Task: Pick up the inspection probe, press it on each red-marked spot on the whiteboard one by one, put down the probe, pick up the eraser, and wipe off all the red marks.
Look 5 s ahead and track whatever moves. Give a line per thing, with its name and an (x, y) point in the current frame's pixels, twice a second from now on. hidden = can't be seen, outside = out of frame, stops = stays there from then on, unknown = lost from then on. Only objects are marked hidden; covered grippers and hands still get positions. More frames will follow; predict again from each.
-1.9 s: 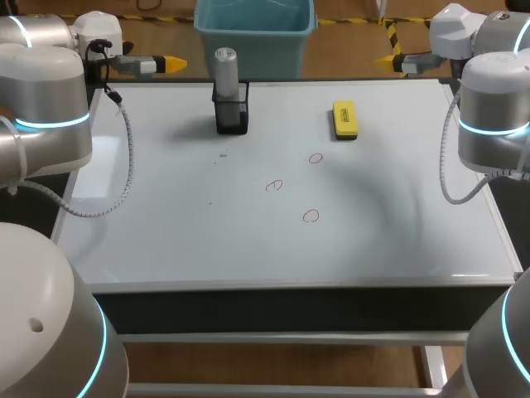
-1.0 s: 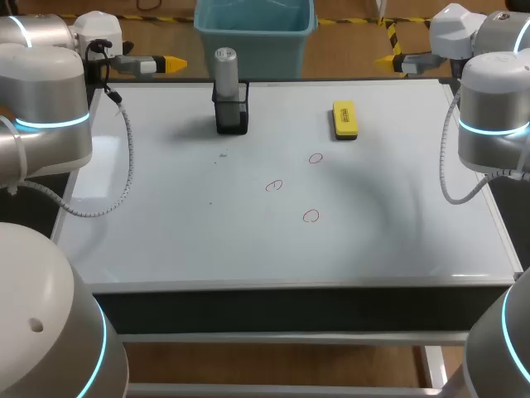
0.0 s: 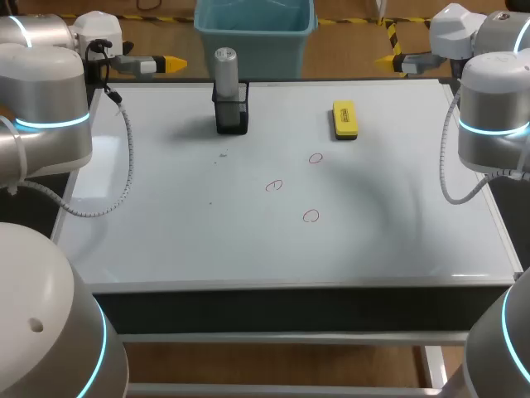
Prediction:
robot's left gripper: (156, 53) (156, 53) (156, 53) (163, 51) (171, 43) (190, 48) (209, 57) (218, 62) (230, 60) (241, 62) (240, 65)

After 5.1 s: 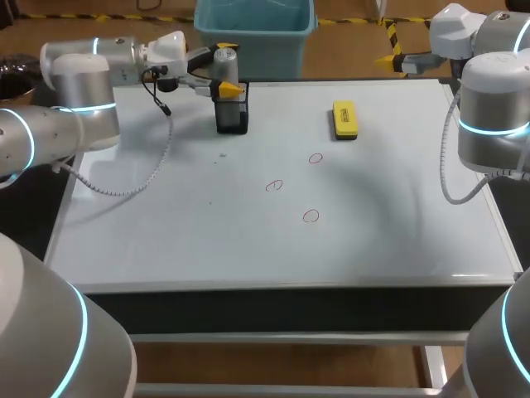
silver cylindrical probe: (228, 88) (228, 86) (228, 82) (225, 68) (222, 53) (217, 65) (207, 92) (198, 107) (194, 111) stops
robot's left gripper: (240, 66) (239, 68) (239, 62) (240, 40) (236, 24) (230, 44) (221, 73) (209, 92) (204, 92) stops
robot's right gripper: (401, 44) (402, 44) (402, 44) (401, 44) (402, 44) (401, 44) (401, 44) (402, 44) (401, 44) (378, 42) (334, 33)

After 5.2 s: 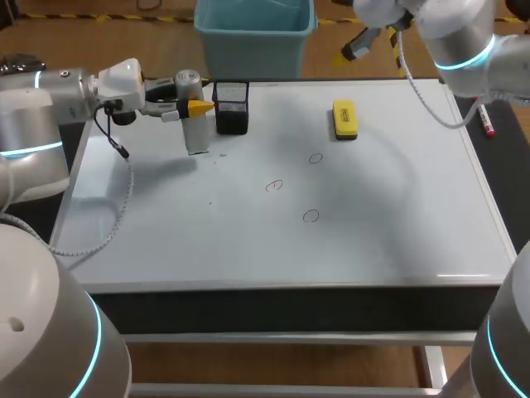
robot's right gripper: (332, 34) (354, 44) (359, 59) (355, 63) (354, 75) (359, 100) (346, 111) (346, 114) (346, 118) stops

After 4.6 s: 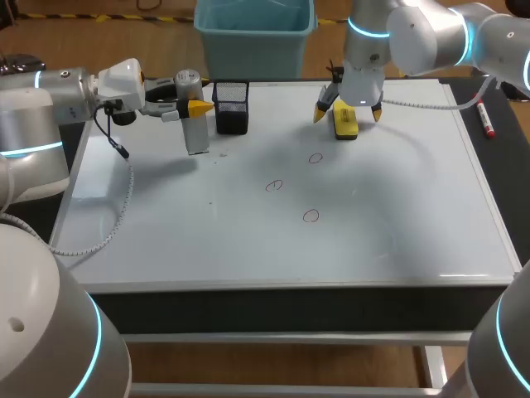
silver cylindrical probe: (192, 112) (192, 112) (192, 112) (192, 112) (192, 112) (192, 112) (192, 112) (199, 111) (232, 106) (263, 108) (270, 127)
yellow whiteboard eraser: (345, 120) (348, 119) (355, 104) (383, 99) (415, 97) (442, 96) (445, 99) stops
robot's left gripper: (204, 92) (204, 92) (204, 92) (204, 92) (204, 92) (204, 92) (204, 92) (207, 91) (246, 77) (278, 89) (291, 110)
robot's right gripper: (347, 121) (347, 119) (352, 106) (381, 88) (418, 89) (445, 98) (449, 101) stops

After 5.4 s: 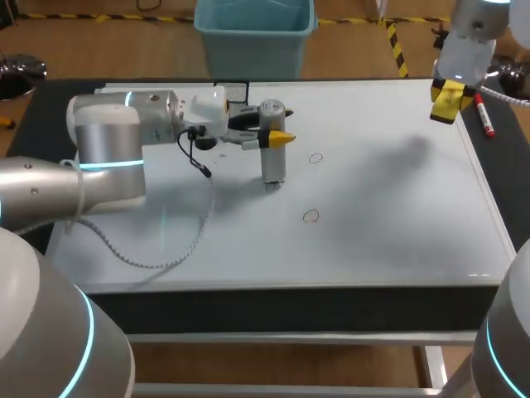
silver cylindrical probe: (272, 141) (273, 143) (274, 145) (257, 141) (228, 133) (193, 129) (165, 129) (154, 129) stops
yellow whiteboard eraser: (448, 101) (448, 101) (448, 101) (448, 101) (448, 101) (448, 101) (448, 101) (439, 101) (390, 129) (331, 164) (283, 184)
robot's left gripper: (287, 122) (286, 131) (287, 131) (283, 122) (251, 112) (206, 109) (174, 110) (162, 109) stops
robot's right gripper: (449, 102) (449, 102) (449, 102) (449, 102) (449, 102) (449, 102) (449, 102) (446, 101) (387, 120) (330, 162) (282, 182)

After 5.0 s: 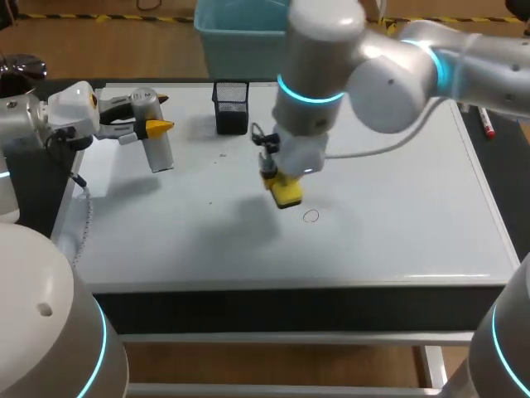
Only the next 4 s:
yellow whiteboard eraser: (283, 184) (261, 187) (267, 185) (275, 190) (287, 182) (301, 170) (324, 144) (373, 129) (422, 113)
robot's right gripper: (282, 182) (260, 185) (266, 185) (274, 189) (287, 182) (298, 173) (322, 140) (378, 115) (428, 111)

